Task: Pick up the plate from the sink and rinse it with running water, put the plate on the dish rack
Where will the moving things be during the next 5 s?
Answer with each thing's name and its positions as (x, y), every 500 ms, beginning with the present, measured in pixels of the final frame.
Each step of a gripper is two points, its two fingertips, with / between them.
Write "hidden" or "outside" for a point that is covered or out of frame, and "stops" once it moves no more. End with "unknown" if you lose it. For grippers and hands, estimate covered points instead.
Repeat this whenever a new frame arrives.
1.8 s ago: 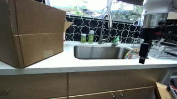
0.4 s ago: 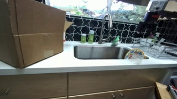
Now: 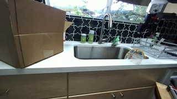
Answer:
gripper: (147, 37)/(139, 37) (151, 42)/(142, 43) (148, 47)/(140, 48) (146, 48)/(139, 48) (144, 50)/(137, 51) (143, 50)/(137, 52) (143, 50)/(137, 53) (142, 51)/(136, 54) (140, 52)/(134, 54) (139, 53)/(133, 55) (138, 53)/(131, 55)

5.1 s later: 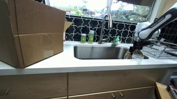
colorful patterned plate: (134, 58) (133, 58) (133, 58) (133, 58) (133, 58) (132, 57) (131, 54) (127, 46) (127, 43) (121, 43) (118, 45)
gripper: (138, 53)/(131, 55) (137, 54)/(131, 56) (137, 54)/(132, 56) (136, 55)/(132, 55) (134, 54)/(133, 54) (134, 54)/(134, 54) (133, 50)/(132, 50) (130, 43)/(130, 42) (131, 40)/(131, 39) (126, 41)/(125, 40) (122, 43)/(122, 43)

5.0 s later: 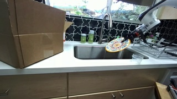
colorful patterned plate: (118, 45) (115, 45) (114, 44) (113, 43) (111, 42) (111, 42) (110, 42) (110, 42) (111, 42) (111, 43) (112, 44)
gripper: (122, 43)/(122, 43) (120, 44)/(119, 43) (117, 43)/(117, 42) (116, 44)/(116, 43) (116, 42)/(116, 41) (116, 41)/(115, 40) (115, 41)/(115, 41) (115, 42)/(115, 41) (115, 42)/(115, 41) (116, 43)/(116, 43) (116, 44)/(116, 43)

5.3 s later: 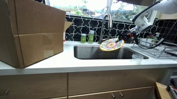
colorful patterned plate: (112, 45) (114, 46) (118, 44) (123, 41) (125, 39) (127, 37) (131, 33) (132, 28) (138, 24) (147, 24) (152, 25)
gripper: (116, 44)/(116, 43) (118, 44)/(117, 44) (123, 42)/(122, 41) (127, 37)/(126, 37) (127, 36)/(127, 36) (130, 33)/(129, 33) (133, 29)/(133, 29) (135, 24)/(134, 24) (141, 20)/(140, 20) (151, 20)/(151, 20) (155, 20)/(154, 20)

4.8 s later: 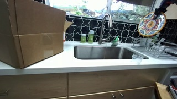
colorful patterned plate: (152, 24) (151, 25) (160, 27) (162, 31) (162, 35) (160, 37) (160, 38) (159, 39) (160, 41) stops
gripper: (155, 19)/(155, 19) (155, 20)/(154, 20) (163, 21)/(162, 21) (165, 25)/(164, 25) (163, 30)/(163, 30) (162, 31)/(161, 31) (161, 32)/(160, 32) (160, 33)/(160, 34) (160, 35)/(160, 35) (160, 36)/(159, 36) (163, 35)/(159, 36)

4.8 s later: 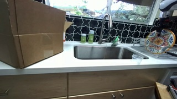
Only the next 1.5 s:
gripper: (162, 35)/(159, 36) (164, 34)/(158, 35) (164, 32)/(158, 33) (168, 20)/(161, 21)

